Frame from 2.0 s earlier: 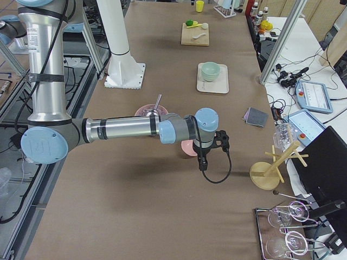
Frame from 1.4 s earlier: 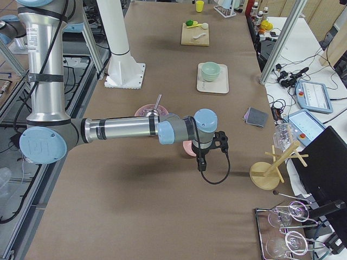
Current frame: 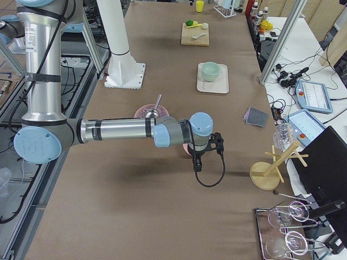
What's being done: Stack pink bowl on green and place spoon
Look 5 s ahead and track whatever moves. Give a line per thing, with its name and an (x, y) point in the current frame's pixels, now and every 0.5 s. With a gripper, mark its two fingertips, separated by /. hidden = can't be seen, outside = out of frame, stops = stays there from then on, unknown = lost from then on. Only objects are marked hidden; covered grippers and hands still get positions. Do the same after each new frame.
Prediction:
small pink bowl: (192, 147) (192, 147) (193, 147) (194, 147) (195, 147) hidden hidden hidden (218, 56) (217, 55) (215, 58)
robot's left gripper: (191, 3)/(190, 6) (192, 3)/(190, 7) (195, 7)/(195, 10) (196, 8)/(196, 11) (196, 9)/(196, 12) (196, 16)/(197, 20) (198, 23)/(200, 27) (197, 32)/(199, 36) (197, 34)/(198, 37) (199, 37)/(199, 37) (203, 38)/(204, 38)
robot's right gripper: (193, 150)/(196, 168) (193, 144)/(197, 161) (203, 140)/(206, 156) (203, 146)/(206, 161) (199, 147)/(202, 160) (201, 147)/(201, 147) (215, 117)/(215, 117) (217, 82)/(216, 83) (214, 64)/(214, 65) (211, 61)/(210, 62) (208, 63)/(208, 63)

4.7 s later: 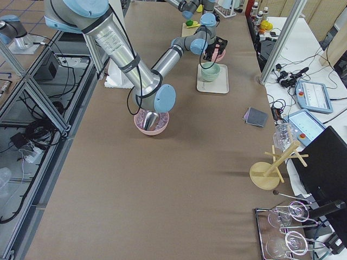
small pink bowl: (216, 54) (213, 61) (210, 67) (210, 67) hidden hidden hidden (210, 67) stops
white spoon: hidden hidden (216, 38) hidden hidden hidden hidden (214, 68) stops
robot's left gripper: (201, 37)/(201, 37) (206, 38)/(206, 39) (211, 41)/(212, 41) (215, 51)/(216, 51) (215, 63)/(215, 63) (210, 58)/(214, 60) (203, 30)/(204, 34) (198, 12)/(195, 17) (195, 5)/(192, 9) stops
robot's right gripper: (210, 60)/(209, 61) (208, 65)/(207, 65) (208, 66)/(207, 68) (213, 61)/(208, 70) (217, 71)/(212, 83) (219, 75)/(215, 88) (220, 99)/(218, 113) (218, 131)/(221, 147) (216, 153)/(221, 171) (213, 162)/(219, 180) (213, 162)/(219, 181)

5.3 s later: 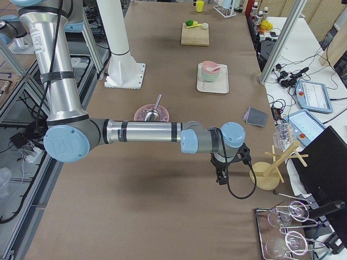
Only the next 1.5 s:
robot's left gripper: (193, 2)/(193, 6) outside/(194, 3) outside/(193, 2) outside

